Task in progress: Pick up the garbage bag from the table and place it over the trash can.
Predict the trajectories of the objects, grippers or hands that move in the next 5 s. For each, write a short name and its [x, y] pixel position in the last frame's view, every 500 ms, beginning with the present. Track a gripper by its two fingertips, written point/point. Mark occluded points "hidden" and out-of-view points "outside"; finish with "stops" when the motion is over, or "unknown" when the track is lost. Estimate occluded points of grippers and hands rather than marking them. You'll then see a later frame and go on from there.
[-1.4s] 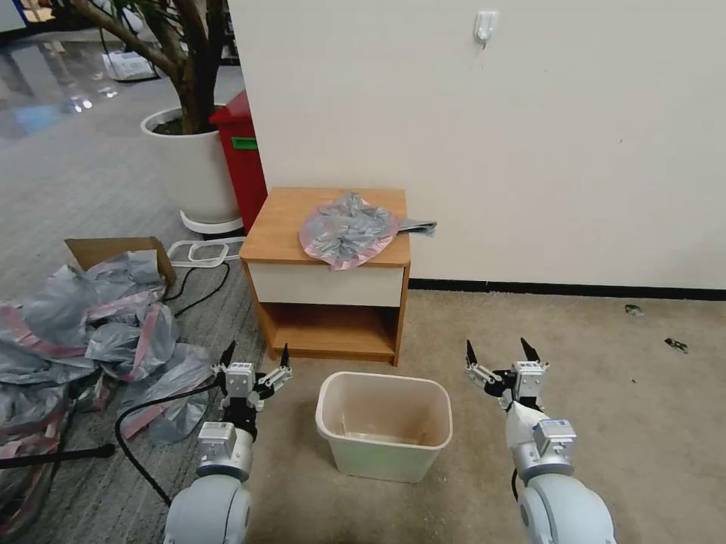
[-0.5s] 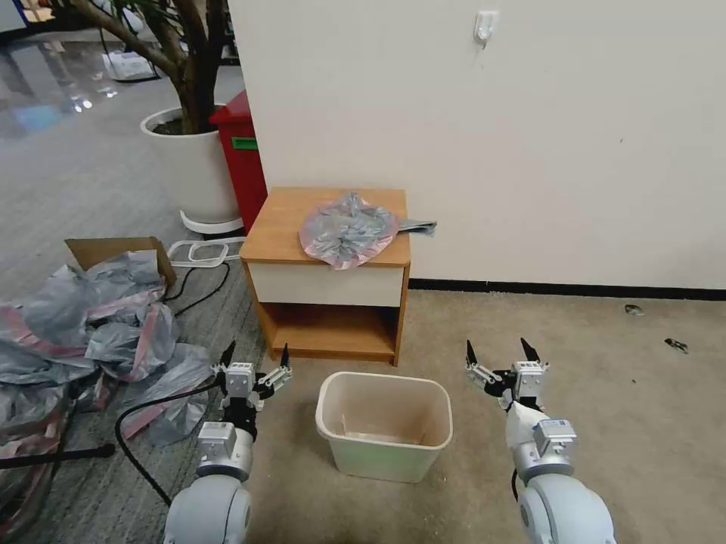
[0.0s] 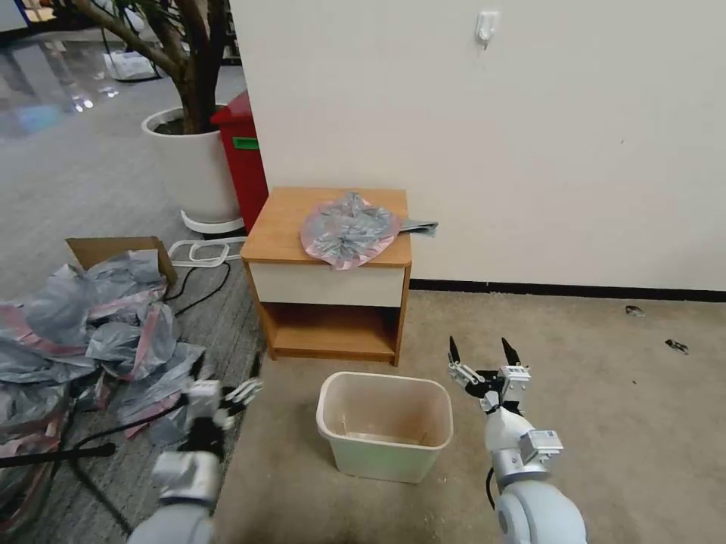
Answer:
gray garbage bag with pink rim: [353, 230] [353, 230] [353, 230] [353, 230] [352, 230] [347, 229] [339, 248] [330, 272] [321, 296] [321, 393] [322, 412]
robot's left gripper: [202, 355]/[255, 355] [175, 367]/[232, 369] [182, 358]/[240, 359] [166, 370]/[227, 368] [162, 375]/[224, 372] [158, 377]/[221, 373] [154, 377]/[218, 372] [156, 376]/[219, 371] stops
robot's right gripper: [501, 341]/[451, 339] [501, 321]/[453, 320] [462, 257]/[433, 238] [433, 252]/[414, 224] [423, 235]/[408, 205] [421, 224]/[414, 210] [414, 217]/[414, 216] [413, 222]/[413, 222] [403, 264]/[403, 264] [399, 359]/[399, 359] [407, 381]/[407, 381]

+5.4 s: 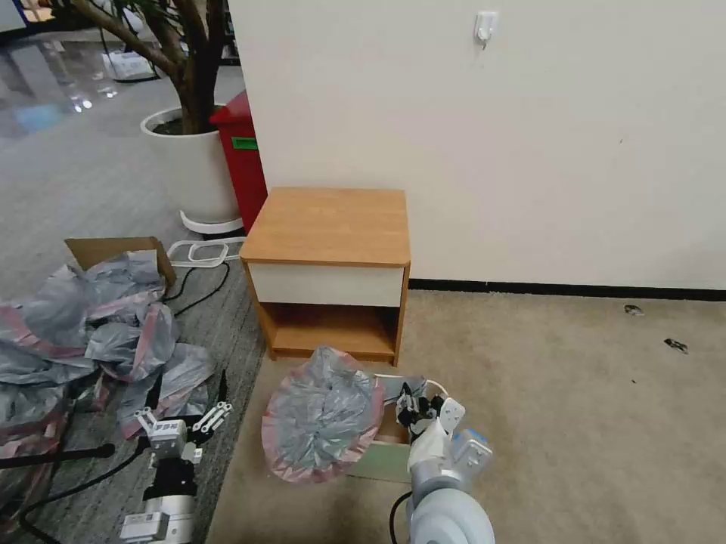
pale green trash can: [383, 426] [383, 426] [383, 426] [383, 426] [383, 426] [383, 426] [383, 426] [382, 425] [378, 422] [370, 418] [360, 414]
robot's left gripper: [163, 377]/[225, 373] [186, 362]/[248, 372] [177, 328]/[244, 332] [273, 383]/[320, 388] [288, 366]/[330, 367] [303, 376]/[343, 377] [307, 389]/[347, 391] [320, 394]/[345, 395] [329, 398]/[334, 398] [319, 382]/[322, 382] [300, 374]/[302, 374]
robot's right gripper: [421, 397]/[404, 386] [447, 414]/[406, 389] [459, 398]/[417, 371] [487, 386]/[445, 356] [504, 386]/[461, 355] [524, 377]/[477, 347] [527, 376]/[480, 346] [532, 376]/[486, 346] [531, 375]/[484, 344] [468, 347]/[423, 332] [397, 386]/[354, 391]

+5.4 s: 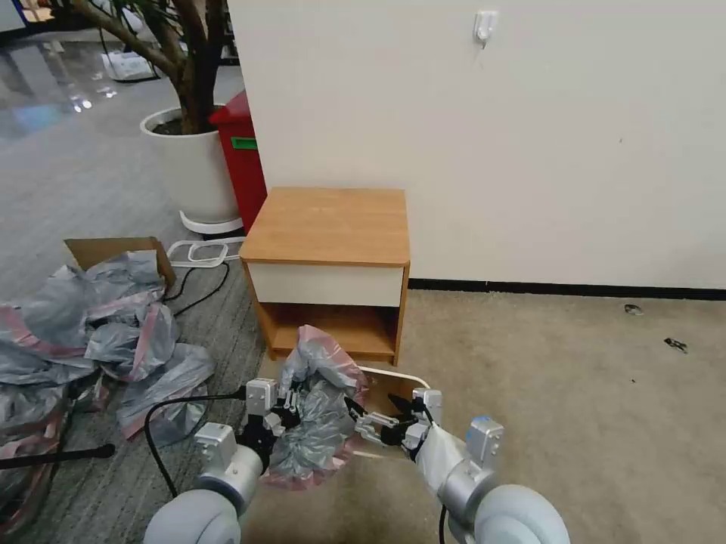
gray garbage bag with pink rim: [315, 408] [319, 407] [318, 407] [317, 407] [316, 407] [329, 399] [342, 392] [351, 389] [356, 387] [351, 383] [345, 376]
pale green trash can: [363, 413] [369, 414] [368, 413] [365, 412] [362, 412] [359, 413] [357, 409] [355, 402] [353, 395] [351, 388] [347, 379]
robot's left gripper: [301, 373]/[304, 374] [305, 372]/[308, 372] [306, 372]/[308, 373] [302, 372]/[305, 372] [298, 372]/[301, 372] [299, 375]/[301, 375] [297, 373]/[300, 373] [295, 366]/[297, 366] [291, 358]/[293, 358] [293, 359]/[295, 358] [285, 363]/[287, 362]
robot's right gripper: [389, 397]/[346, 399] [376, 397]/[334, 398] [361, 396]/[333, 397] [347, 399]/[342, 400] [343, 401]/[343, 401] [371, 369]/[371, 369] [408, 352]/[408, 352] [430, 358]/[430, 358] [437, 371]/[437, 371] [442, 383]/[425, 384] [488, 377]/[450, 368]

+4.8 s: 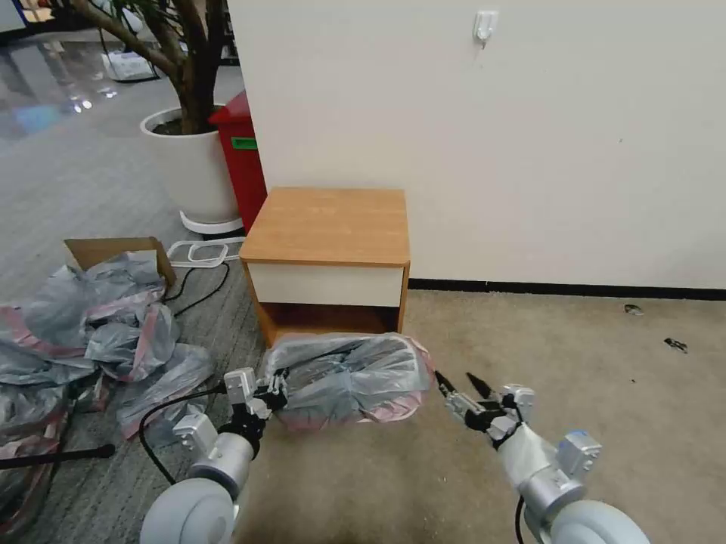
gray garbage bag with pink rim: [347, 381] [344, 370] [345, 367] [349, 369] [349, 370] [347, 366] [349, 364] [352, 363] [351, 360] [354, 365] [357, 369]
pale green trash can: [349, 383] [344, 373] [343, 369] [347, 371] [348, 372] [345, 368] [348, 365] [350, 365] [348, 363] [352, 367] [355, 371]
robot's left gripper: [286, 361]/[288, 360] [284, 364]/[286, 363] [288, 368]/[289, 367] [292, 373]/[294, 372] [291, 373]/[292, 372] [286, 370]/[288, 369] [284, 360]/[285, 359] [296, 373]/[298, 371] [288, 371]/[290, 369] [299, 373]/[300, 372] [300, 377]/[302, 376]
robot's right gripper: [469, 376]/[438, 375] [482, 376]/[458, 353] [435, 370]/[416, 351] [422, 355]/[409, 344] [415, 349]/[412, 347] [413, 346]/[413, 346] [418, 355]/[418, 355] [438, 359]/[438, 359] [460, 349]/[448, 344] [454, 345]/[429, 338] [441, 343]/[421, 338]

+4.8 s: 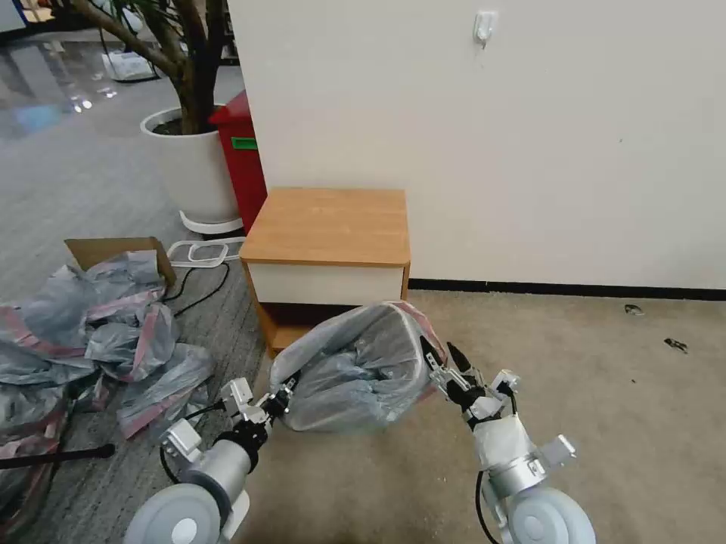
gray garbage bag with pink rim: [356, 367] [357, 371] [363, 373] [365, 375] [362, 373] [343, 372] [333, 395] [331, 408] [337, 410] [347, 415] [355, 420]
pale green trash can: [354, 369] [357, 373] [364, 376] [366, 378] [362, 375] [343, 373] [336, 397] [333, 412] [340, 415] [350, 420] [357, 425]
robot's left gripper: [299, 375]/[301, 374] [302, 378]/[303, 376] [309, 381]/[311, 380] [312, 379]/[314, 378] [307, 373]/[309, 372] [288, 374]/[289, 373] [274, 382]/[275, 382] [276, 379]/[278, 379] [281, 381]/[283, 381] [293, 382]/[295, 382] [302, 386]/[304, 387]
robot's right gripper: [446, 346]/[421, 340] [436, 341]/[424, 338] [439, 338]/[439, 338] [446, 344]/[446, 344] [457, 351]/[452, 350] [489, 345]/[462, 341] [476, 285]/[435, 307] [364, 369]/[360, 375] [352, 399]/[352, 399] [336, 400]/[336, 400] [324, 402]/[323, 402]

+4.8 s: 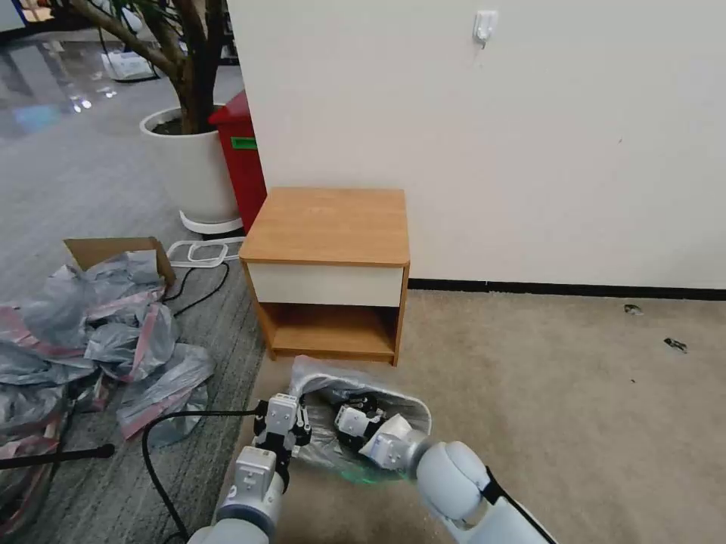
gray garbage bag with pink rim: [356, 420] [354, 419] [351, 417] [353, 418] [372, 430] [382, 449] [382, 451] [388, 446] [388, 435] stops
pale green trash can: [358, 426] [355, 424] [352, 421] [353, 422] [371, 433] [381, 452] [381, 453] [387, 449] [388, 441] stops
robot's left gripper: [301, 384]/[303, 385] [304, 390]/[306, 391] [298, 390]/[300, 390] [288, 387]/[290, 387] [310, 405]/[311, 405] [318, 433]/[320, 432] [315, 440]/[324, 437] [301, 437]/[336, 429] [294, 427]/[331, 420] [293, 408]/[336, 404] [282, 391]/[327, 391]
robot's right gripper: [328, 400]/[328, 400] [319, 405]/[319, 406] [322, 403]/[322, 403] [359, 388]/[359, 388] [445, 331]/[421, 342] [454, 333]/[405, 360] [447, 337]/[400, 367] [442, 337]/[395, 368] [441, 338]/[393, 370] [439, 338]/[392, 370] [448, 337]/[399, 363]

